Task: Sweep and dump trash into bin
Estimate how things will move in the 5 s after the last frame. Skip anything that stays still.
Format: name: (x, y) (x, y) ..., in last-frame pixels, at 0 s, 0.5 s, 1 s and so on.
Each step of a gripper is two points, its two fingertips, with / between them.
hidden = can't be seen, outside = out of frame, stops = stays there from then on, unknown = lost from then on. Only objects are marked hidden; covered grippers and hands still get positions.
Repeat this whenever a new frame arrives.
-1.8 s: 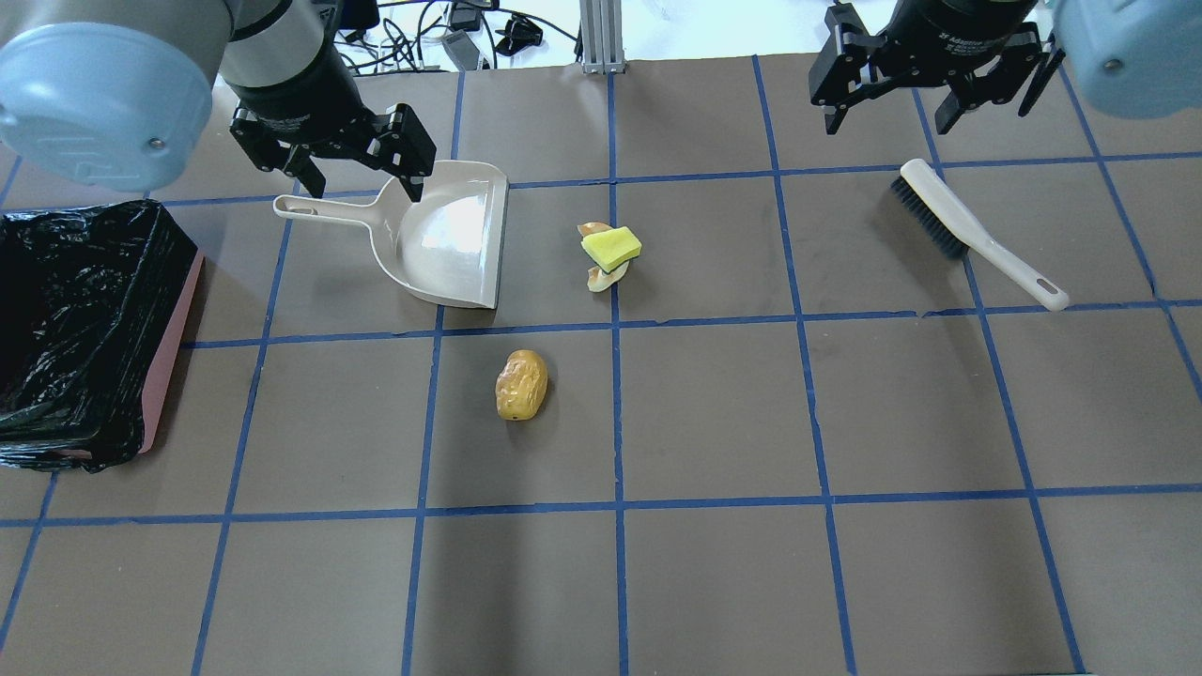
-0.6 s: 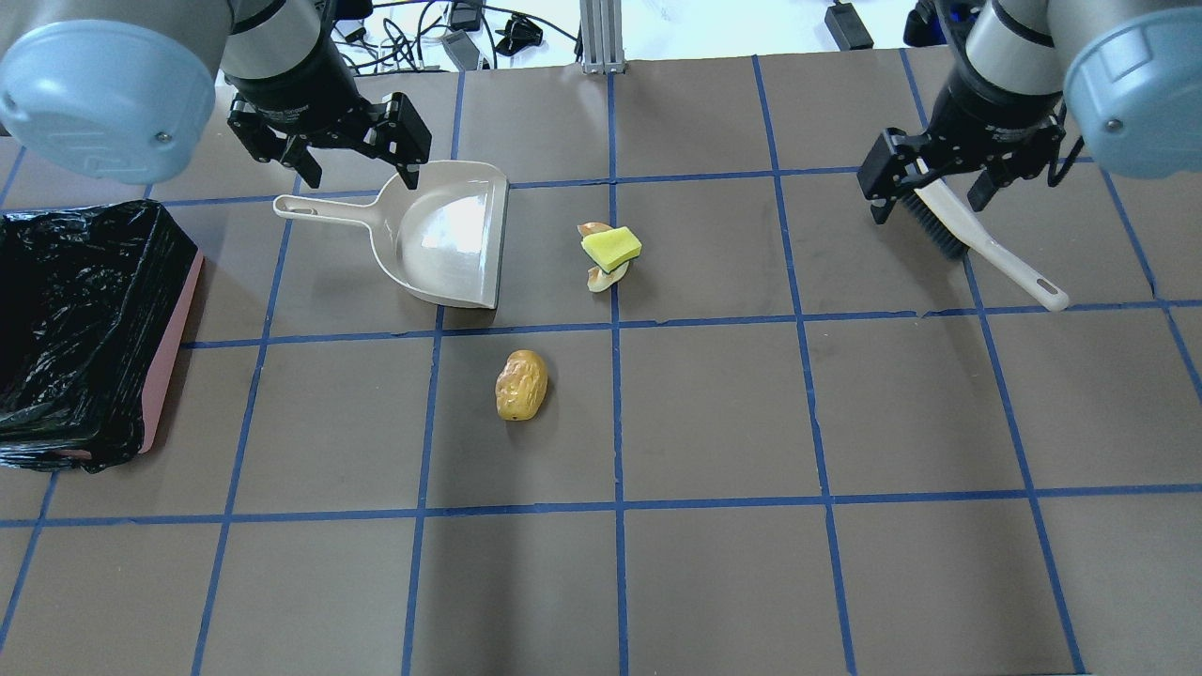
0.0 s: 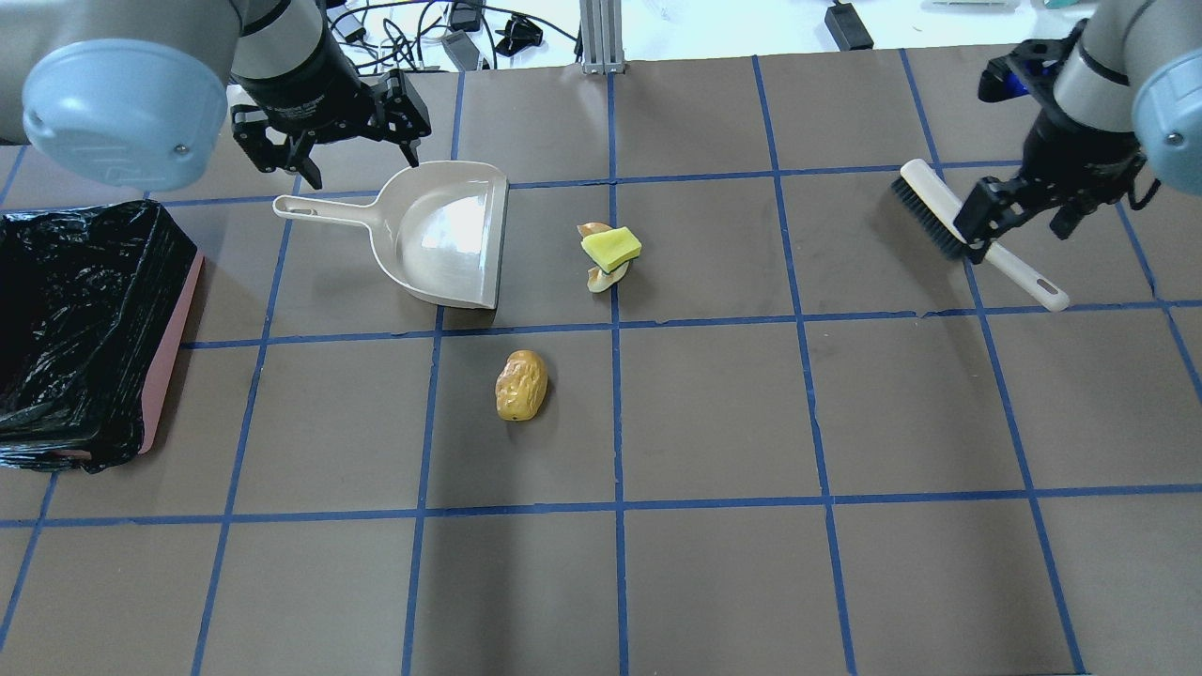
beige dustpan: (424, 231) (424, 231) (424, 231) (424, 231) (424, 231) (424, 231) (424, 219) (441, 218) (459, 219) (477, 220) (475, 224)
white hand brush with black bristles: (971, 229) (971, 229) (971, 228) (972, 215) (972, 201) (973, 188) (848, 199) (768, 215) (695, 231) (622, 247) (602, 254)
yellow and green sponge: (612, 246) (612, 246) (612, 246) (612, 246) (612, 246) (612, 246) (612, 246) (604, 244) (595, 243) (586, 241) (545, 239)
robot's left gripper: (322, 200)/(397, 154) (302, 215)/(333, 147) (308, 228)/(311, 167) (322, 229)/(317, 175) (314, 241)/(312, 188) (316, 248)/(319, 197) (322, 231)/(323, 209) (322, 216)/(324, 196) (366, 213)/(369, 193) (376, 217)/(380, 197) (380, 217)/(384, 196)
robot's right gripper: (1026, 259)/(1095, 227) (1036, 273)/(1086, 234) (1021, 307)/(1070, 275) (1024, 304)/(1066, 278) (1040, 292)/(1056, 282) (999, 261)/(1019, 254) (846, 274)/(869, 275) (709, 293)/(730, 296) (664, 298)/(684, 301) (610, 317)/(630, 321) (525, 319)/(546, 324)

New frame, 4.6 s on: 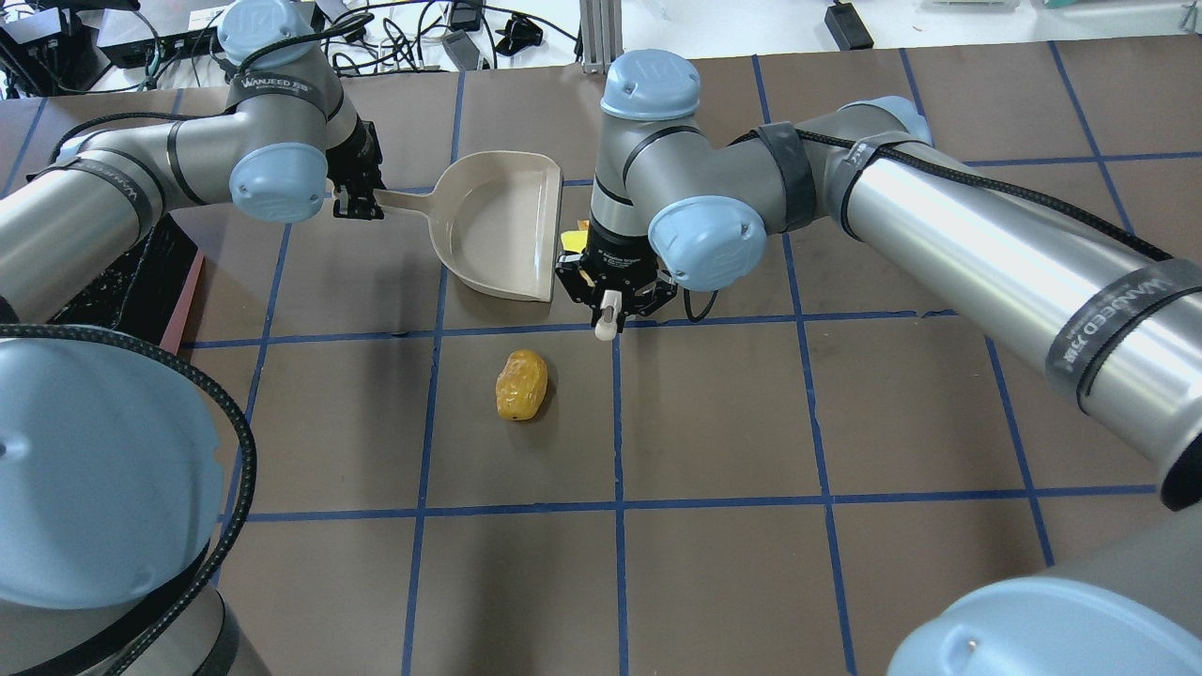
beige dustpan: (481, 220) (473, 225) (466, 230) (448, 241) (421, 303) (412, 337) (409, 344) (411, 343) (437, 311) (395, 239) (229, 206)
white hand brush with black bristles: (608, 250) (600, 255) (592, 261) (600, 289) (592, 371) (541, 416) (505, 408) (481, 378) (604, 286) (759, 181) (930, 195)
yellow and green sponge: (584, 240) (535, 239) (487, 238) (434, 242) (405, 302) (397, 338) (394, 349) (396, 354) (417, 321) (368, 258) (201, 227)
curved croissant: hidden hidden hidden (462, 257) (433, 317) (422, 357) hidden hidden (448, 328) (405, 266) (244, 236)
golden-brown potato: (522, 385) (522, 385) (522, 385) (522, 385) (522, 385) hidden hidden hidden (450, 263) (401, 194) (236, 158)
robot's left gripper: (378, 217)/(381, 197) (381, 216)/(384, 196) (381, 214)/(385, 194) (347, 210)/(355, 190) (317, 270)/(327, 250) (308, 315)/(318, 293) (307, 316)/(317, 295) (312, 312)/(323, 291) (343, 295)/(352, 272) (253, 212)/(259, 187) (66, 177)/(74, 150)
robot's right gripper: (597, 321)/(618, 326) (501, 312)/(522, 317) (502, 309)/(524, 313) (567, 361)/(590, 367) (536, 425)/(555, 437) (482, 475)/(499, 489) (422, 486)/(445, 492) (442, 453)/(466, 456) (570, 366)/(594, 367) (790, 258)/(814, 259) (977, 267)/(1001, 268)

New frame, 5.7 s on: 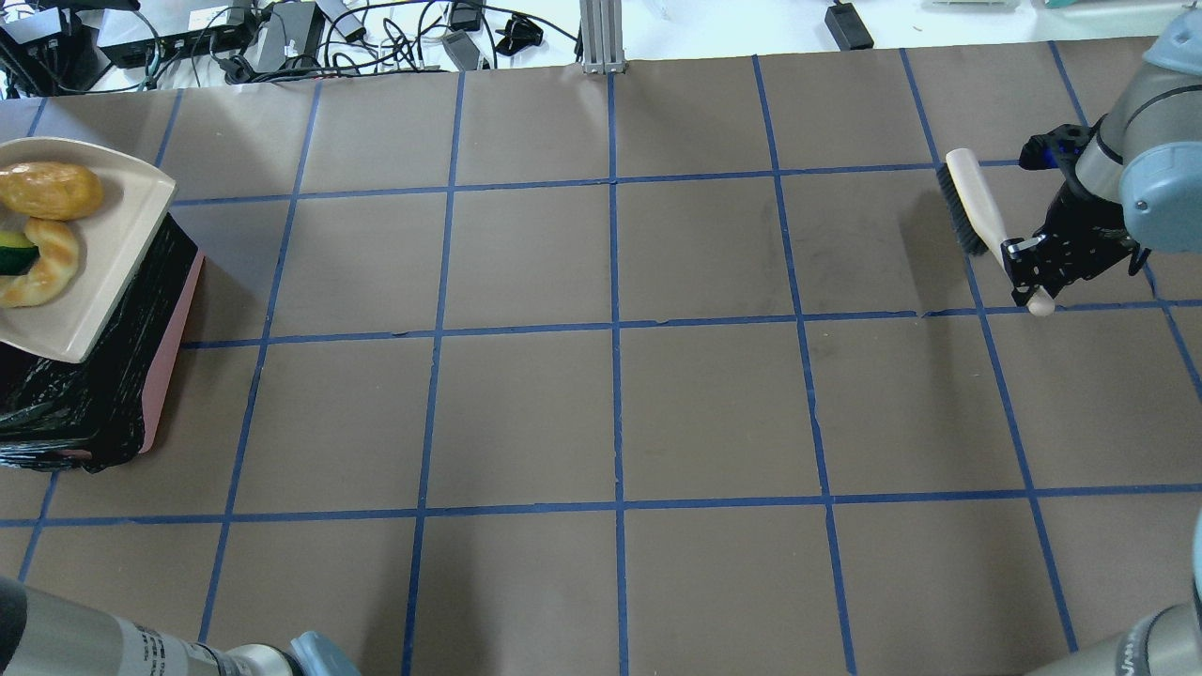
beige dustpan: (47, 242) (8, 241) (1, 221) (0, 196) (0, 174) (15, 165) (95, 162) (261, 164) (347, 189) (392, 199) (409, 208)
yellow and green sponge: (6, 253) hidden hidden (0, 218) hidden hidden hidden hidden hidden hidden hidden
curved croissant: (41, 267) (4, 265) (3, 256) (21, 270) (36, 323) (39, 370) (39, 370) (39, 370) (39, 370) hidden hidden
golden-brown potato: (49, 190) (15, 196) (80, 300) hidden hidden hidden hidden hidden hidden hidden hidden
robot's left gripper: outside outside outside outside outside outside outside (146, 144)/(155, 119) (248, 181)/(252, 159) (289, 195)/(293, 174) (301, 205)/(304, 186)
robot's right gripper: (1019, 300)/(1041, 298) (1007, 299)/(1028, 297) (1000, 298)/(1021, 297) (997, 303)/(1018, 303) (994, 305)/(1018, 304) (987, 273)/(1060, 272) (1030, 181)/(1119, 176) (973, 128)/(1076, 132) (858, 133)/(964, 138) (833, 139)/(938, 143) (806, 149)/(910, 145)

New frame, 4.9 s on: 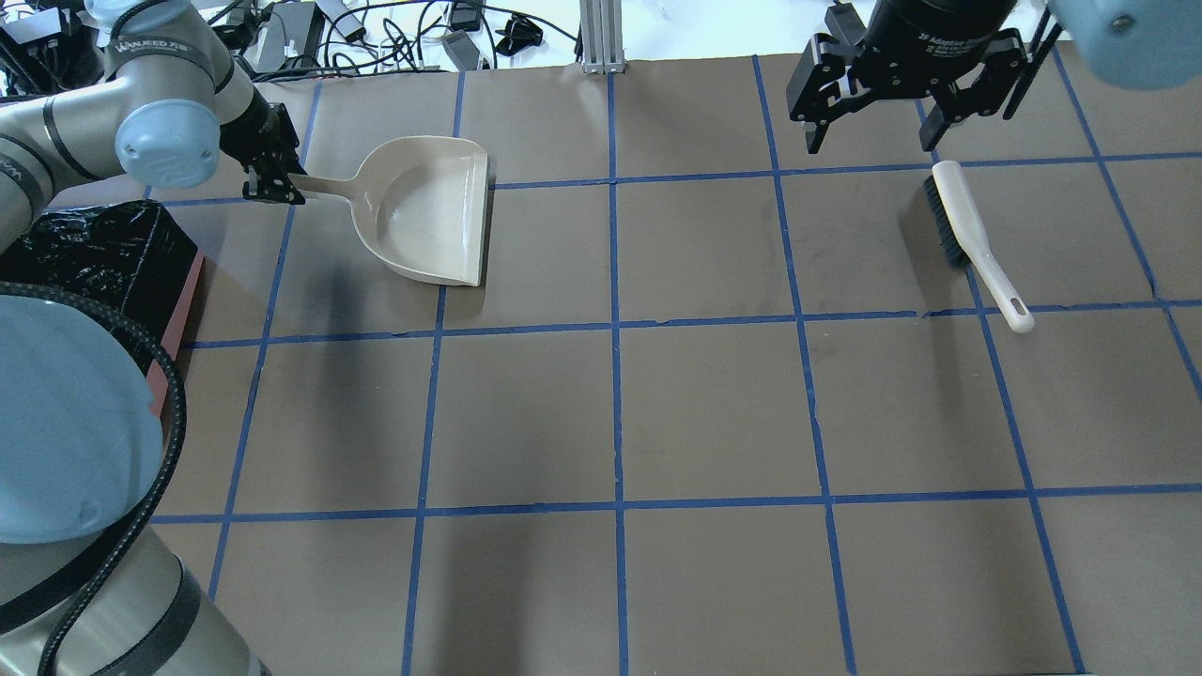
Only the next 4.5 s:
beige dustpan: (408, 207) (412, 211) (414, 216) (424, 226) (428, 230) (434, 234) stops
robot's left gripper: (299, 203)/(302, 183) (303, 210)/(306, 190) (310, 219)/(314, 199) (316, 222)/(320, 202) (321, 226)/(325, 206) (330, 226)/(336, 206) (318, 225)/(327, 195) (266, 172)/(299, 137) (196, 120)/(273, 99) (238, 134)/(322, 116)
robot's right gripper: (814, 146)/(918, 144) (796, 155)/(899, 147) (797, 151)/(902, 143) (797, 142)/(903, 133) stops

